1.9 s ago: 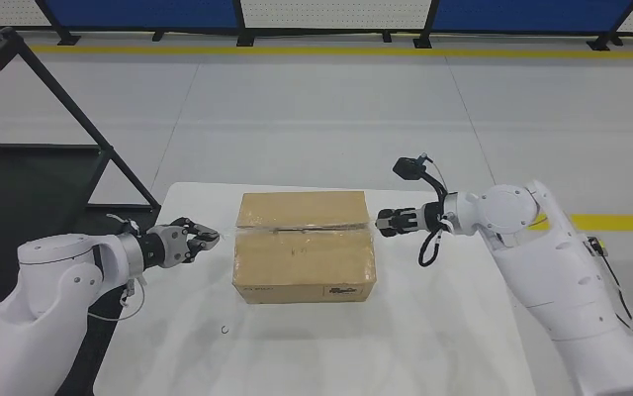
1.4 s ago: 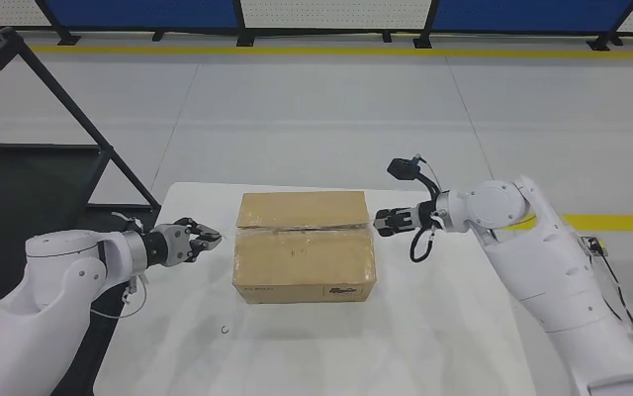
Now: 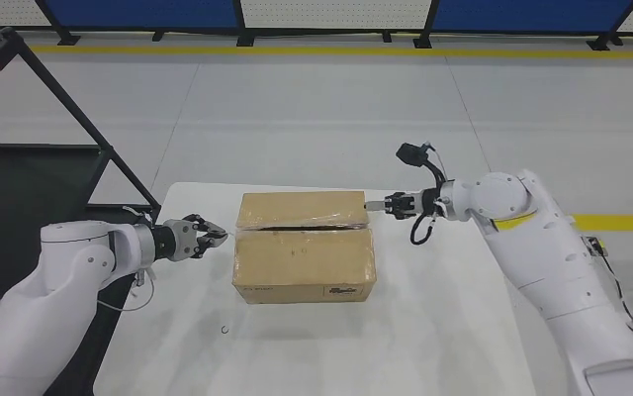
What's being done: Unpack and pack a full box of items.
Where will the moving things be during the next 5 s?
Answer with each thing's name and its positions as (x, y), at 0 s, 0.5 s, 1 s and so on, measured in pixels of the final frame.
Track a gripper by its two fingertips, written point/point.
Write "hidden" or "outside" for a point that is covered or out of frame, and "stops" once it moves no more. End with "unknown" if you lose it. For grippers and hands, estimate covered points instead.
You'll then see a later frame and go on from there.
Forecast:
clear tape strip: (298, 222) (293, 226) (289, 231) (284, 233) (282, 229) (287, 227) (292, 224) (295, 222) (296, 226) (297, 229) (297, 231)
robot's left gripper: (226, 232)/(225, 231) (230, 236)/(230, 235) (234, 246)/(234, 245) (232, 250)/(232, 249) (226, 241)/(226, 241) (221, 241)/(221, 241) (223, 243)/(223, 242) (220, 236)/(220, 236) stops
robot's right gripper: (364, 206)/(396, 206) (354, 214)/(376, 200) (338, 225)/(356, 200) (330, 230)/(349, 202) (331, 203)/(355, 188) (364, 196)/(392, 207) (363, 207)/(369, 210) (368, 200)/(369, 200) (372, 210)/(372, 211) (372, 221)/(372, 221) (372, 221)/(372, 221)

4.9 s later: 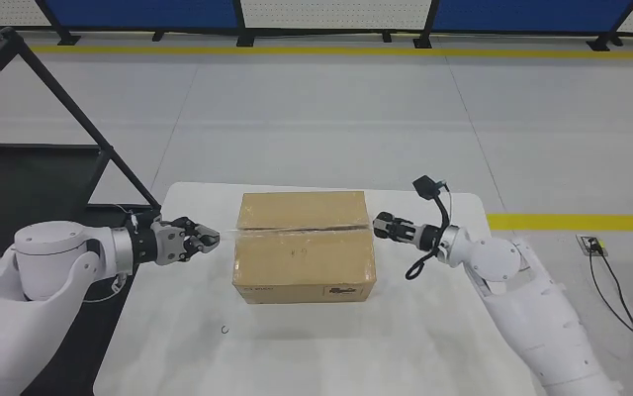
robot's left gripper: (220, 234)/(220, 233) (221, 234)/(221, 234) (223, 235)/(223, 235) (221, 233)/(221, 233) (221, 234)/(221, 234) (215, 256)/(218, 210) (213, 259)/(213, 198) (212, 247)/(204, 185) (211, 234)/(194, 172) (207, 223)/(182, 161) (198, 221)/(170, 160)
robot's right gripper: (372, 221)/(372, 221) (372, 225)/(372, 225) (368, 217)/(391, 223) (348, 215)/(367, 211) (315, 220)/(339, 219) (311, 220)/(335, 221) (309, 227)/(329, 224) (307, 233)/(326, 227) (295, 238)/(314, 229) (284, 238)/(303, 228) (282, 233)/(303, 225)

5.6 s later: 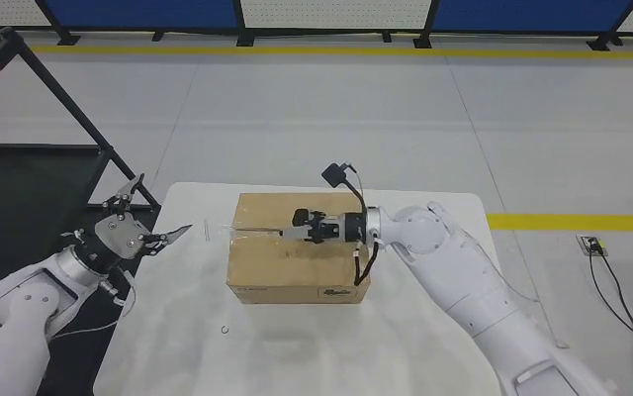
robot's left gripper: (194, 231)/(138, 172) (200, 225)/(138, 179) (184, 233)/(118, 192) (182, 240)/(114, 201) (181, 243)/(114, 204) (182, 249)/(116, 210) (185, 258)/(120, 218) (198, 257)/(138, 214) (208, 254)/(150, 208) (213, 246)/(156, 199) (215, 240)/(159, 190)
robot's right gripper: (282, 234)/(296, 220) (273, 238)/(295, 230) (260, 233)/(284, 229) (257, 207)/(274, 214) (253, 221)/(279, 230) (239, 225)/(266, 231) (232, 218)/(260, 222) (262, 218)/(287, 226) (295, 216)/(313, 225) (325, 220)/(338, 229) (352, 218)/(359, 229)

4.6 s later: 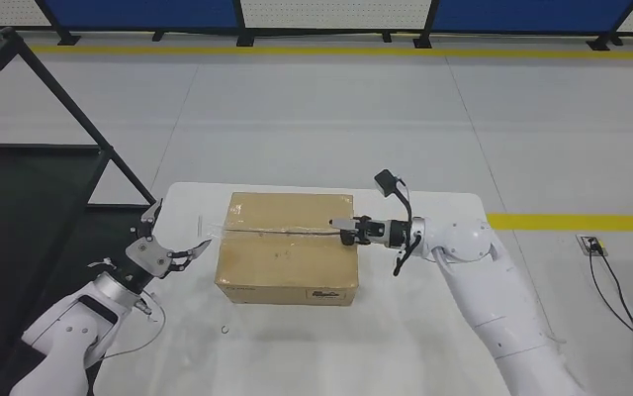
robot's left gripper: (214, 245)/(157, 197) (218, 239)/(166, 187) (232, 223)/(231, 221) (224, 197)/(223, 197) (212, 185)/(211, 184) (208, 182)/(208, 182) (240, 219)/(240, 219) (252, 227)/(252, 227) (263, 224)/(263, 224) (241, 215)/(241, 215) (220, 221)/(220, 220)
robot's right gripper: (331, 221)/(343, 231) (357, 218)/(361, 225) (371, 233)/(367, 224) (371, 232)/(367, 224) (373, 231)/(367, 222) (368, 233)/(363, 221) (368, 236)/(363, 225) (367, 239)/(363, 228) (371, 241)/(366, 230) (370, 242)/(365, 231) (365, 242)/(361, 231)

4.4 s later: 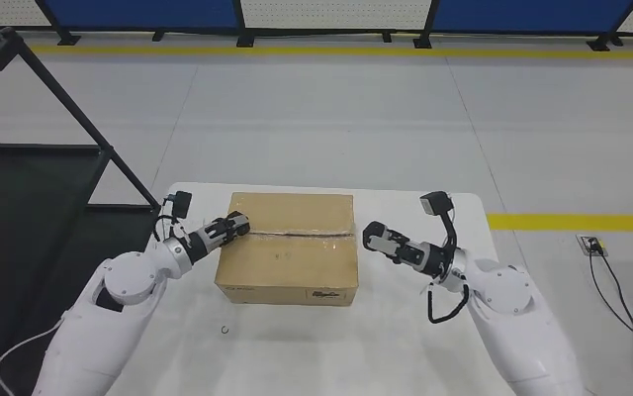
clear tape strip: (281, 233) (283, 233) (285, 233) (290, 234) stops
robot's left gripper: (248, 217)/(248, 217) (220, 218)/(220, 218) (215, 217)/(215, 217) (223, 227)/(223, 227) (213, 226)/(213, 226) (166, 242)/(166, 242) (166, 248)/(166, 248) (165, 250)/(165, 250) (165, 256)/(167, 244) (167, 260)/(171, 245) (175, 255)/(182, 240)
robot's right gripper: (370, 242)/(365, 231) (367, 242)/(362, 231) (360, 243)/(358, 231) (355, 244)/(354, 232) (320, 245)/(331, 237) (280, 229)/(310, 233) (253, 220)/(284, 229) (234, 217)/(264, 232) (245, 220)/(274, 234) (280, 211)/(302, 227) (322, 208)/(337, 225)

